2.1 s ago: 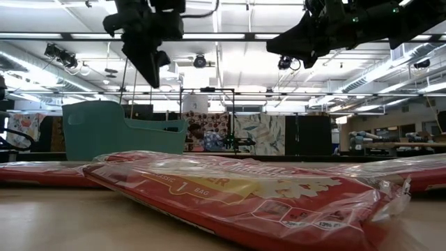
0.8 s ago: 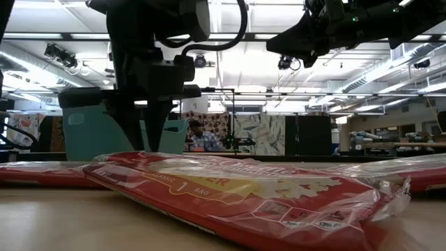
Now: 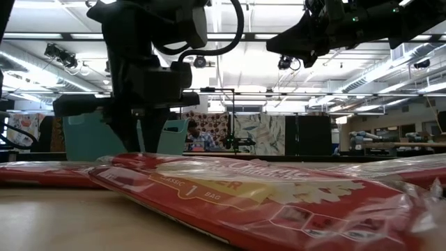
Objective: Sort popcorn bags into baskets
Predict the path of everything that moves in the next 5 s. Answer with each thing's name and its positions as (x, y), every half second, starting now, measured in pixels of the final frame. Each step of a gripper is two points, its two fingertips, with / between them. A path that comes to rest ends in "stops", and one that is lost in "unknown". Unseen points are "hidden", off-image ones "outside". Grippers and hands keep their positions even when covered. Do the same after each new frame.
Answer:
red popcorn bag: (187, 167) (188, 167) (189, 167) (190, 167) (190, 167) (190, 167) (192, 168) (198, 168) (204, 168) (207, 169) (208, 169)
red popcorn bag: (270, 203) (276, 204) (277, 204) stops
robot's left gripper: (151, 163)/(141, 166) (146, 159)/(146, 160) (148, 140)/(144, 141) (152, 151)/(140, 153) (153, 149)/(143, 151) (150, 155)/(141, 157) (148, 161)/(140, 162) (155, 159)/(148, 161) (166, 155)/(166, 155) (159, 158)/(153, 159) (167, 157)/(153, 160)
robot's right gripper: (267, 45)/(267, 47) (267, 45)/(267, 47) (267, 45)/(267, 47) (267, 45)/(267, 47) (267, 45)/(267, 47) (267, 45)/(267, 47) (267, 45)/(267, 48) (267, 45)/(267, 47) (267, 45)/(267, 47) (267, 82)/(266, 85) (262, 118)/(260, 120)

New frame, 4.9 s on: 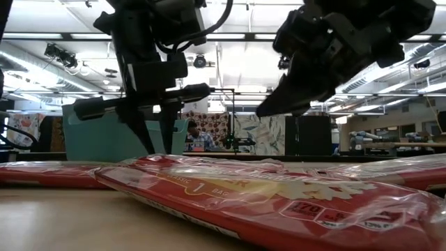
red popcorn bag: (208, 169) (210, 170) (215, 170) (220, 169) (222, 169) stops
robot's left gripper: (169, 156)/(155, 160) (162, 168)/(148, 173) (174, 164)/(161, 171) (180, 161)/(170, 166) (176, 141)/(166, 145) (190, 144)/(181, 147) (186, 164)/(177, 167) (184, 165)/(176, 168) (187, 163)/(178, 165) (202, 147)/(196, 150) (200, 173)/(194, 177)
robot's right gripper: (260, 111)/(258, 114) (271, 139)/(270, 140) (269, 167)/(268, 168) (263, 168)/(262, 169) (258, 144)/(257, 145) (266, 125)/(262, 123) (257, 151)/(246, 139) (256, 173)/(252, 154) (253, 170)/(250, 162) (253, 170)/(248, 157) (254, 176)/(246, 157)

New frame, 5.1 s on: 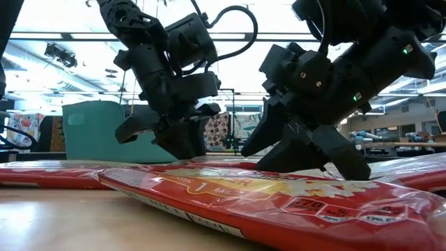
red popcorn bag: (224, 168) (227, 163) (229, 158) (231, 153) (241, 131) (236, 122) (234, 121) (226, 109) (205, 92) (178, 79) (154, 85)
robot's left gripper: (200, 174)/(193, 178) (199, 175)/(192, 179) (200, 175)/(193, 179) (207, 124)/(202, 127) (210, 108)/(197, 115) (213, 107)/(204, 114) (208, 111)/(205, 114) (203, 111)/(202, 112) (191, 73)/(191, 73) (161, 78)/(162, 77) (138, 81)/(140, 81)
robot's right gripper: (253, 174)/(246, 155) (244, 155)/(240, 140) (244, 164)/(242, 156) (242, 151)/(242, 149) (250, 123)/(250, 123) (240, 116)/(240, 116) (233, 109)/(234, 109) (250, 73)/(253, 76) (276, 61)/(279, 62) (275, 60)/(278, 62) (273, 54)/(275, 56)

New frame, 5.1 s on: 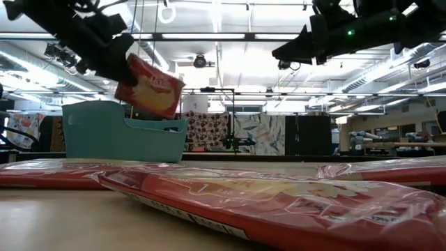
red popcorn bag: (149, 87) (144, 102) (140, 114) (134, 126) hidden hidden hidden hidden hidden hidden hidden
red popcorn bag: (280, 204) (280, 204) (280, 204) (280, 204) (280, 204) (280, 204) (280, 204) (280, 204) (280, 204) (301, 210) (308, 211)
red popcorn bag: (73, 174) (73, 174) (73, 174) (73, 174) (73, 174) (73, 174) (73, 174) (73, 174) (79, 172) (182, 169) (210, 168)
robot's left gripper: (136, 84)/(138, 84) (131, 97)/(134, 97) (129, 104)/(132, 103) (123, 111)/(129, 109) (120, 108)/(131, 104) (157, 62)/(154, 54) (120, 76)/(104, 62) (1, 120)/outside outside (96, 156)/(65, 165) (117, 124)/(89, 121)

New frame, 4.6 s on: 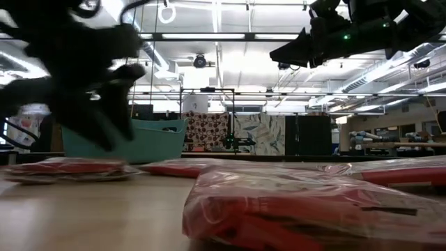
red popcorn bag: (208, 168) (210, 168) (210, 168) (221, 168) (233, 168) (233, 168) (259, 167) (269, 167) stops
red popcorn bag: (71, 170) (77, 170) (83, 169) (96, 167) (98, 169) (96, 170) (156, 167) (180, 166) stops
robot's left gripper: (132, 139)/(114, 151) (93, 127)/(53, 121) (77, 153)/(31, 164) (162, 168)/(139, 184) (198, 120)/(187, 127) (66, 169)/(33, 163) (173, 140)/(162, 151) (140, 146)/(116, 157) (140, 151)/(117, 164) (137, 155)/(119, 165) (133, 159)/(126, 163)

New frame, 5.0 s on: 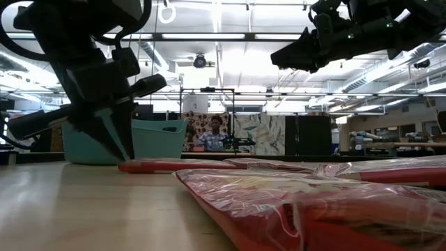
red popcorn bag: (180, 166) (180, 166) (180, 166) (181, 166) (182, 165) (184, 155) (186, 130) (184, 111) (176, 102) (169, 93) (156, 105)
robot's left gripper: (133, 159)/(126, 163) (136, 150)/(135, 150) (126, 159)/(113, 164) (124, 161)/(115, 165) (127, 171)/(121, 174) (136, 154)/(136, 154) (166, 96)/(166, 96) (178, 64)/(178, 64) (166, 64)/(166, 64) (157, 62)/(157, 62) (154, 76)/(154, 76)
robot's right gripper: (271, 58)/(272, 61) (272, 55)/(271, 60) (250, 71)/(250, 74) (231, 108)/(230, 110) (224, 123)/(221, 124) (224, 126)/(222, 127) (237, 110)/(238, 109) (247, 103)/(248, 101) (246, 102)/(248, 100) (243, 99)/(245, 97) (243, 98)/(244, 97)

